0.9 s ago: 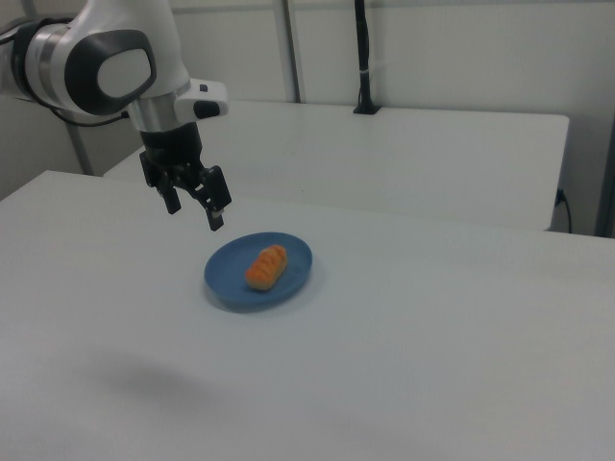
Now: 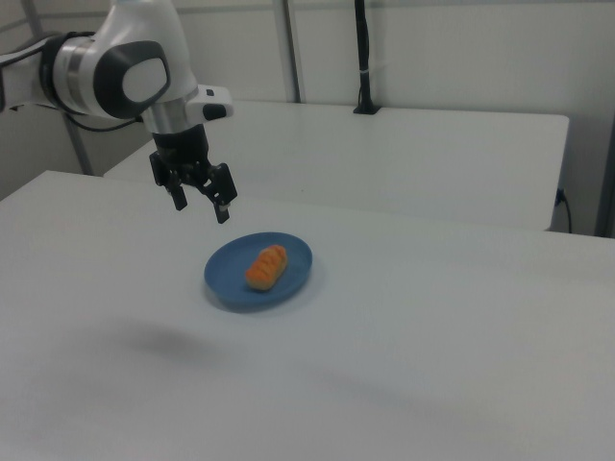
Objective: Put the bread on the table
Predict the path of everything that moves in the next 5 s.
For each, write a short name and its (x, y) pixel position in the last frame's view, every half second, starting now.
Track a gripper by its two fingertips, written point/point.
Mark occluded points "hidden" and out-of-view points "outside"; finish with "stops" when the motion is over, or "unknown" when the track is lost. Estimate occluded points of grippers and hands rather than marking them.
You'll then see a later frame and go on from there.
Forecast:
bread roll: (266, 267) (266, 267) (266, 267) (264, 268) (264, 268) (279, 236) (294, 203) (337, 274) (384, 362) (421, 425) (434, 438)
gripper: (224, 221)/(186, 209) (244, 228)/(208, 216) (277, 251)/(243, 239) (287, 270)/(255, 258) (274, 275)/(259, 271) (270, 260)/(265, 258) (298, 209)/(292, 207) (374, 247)/(367, 245) (411, 364)/(402, 362) (430, 449)/(422, 447) (447, 451)/(439, 449)

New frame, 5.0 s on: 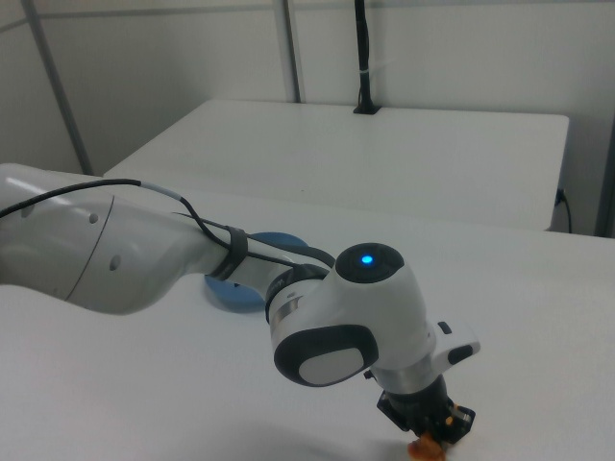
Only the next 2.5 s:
gripper: (446, 451)/(438, 449) (472, 451)/(427, 440) (478, 449)/(418, 435) (482, 450)/(421, 439) (472, 416)/(414, 401) (367, 301)/(321, 284)

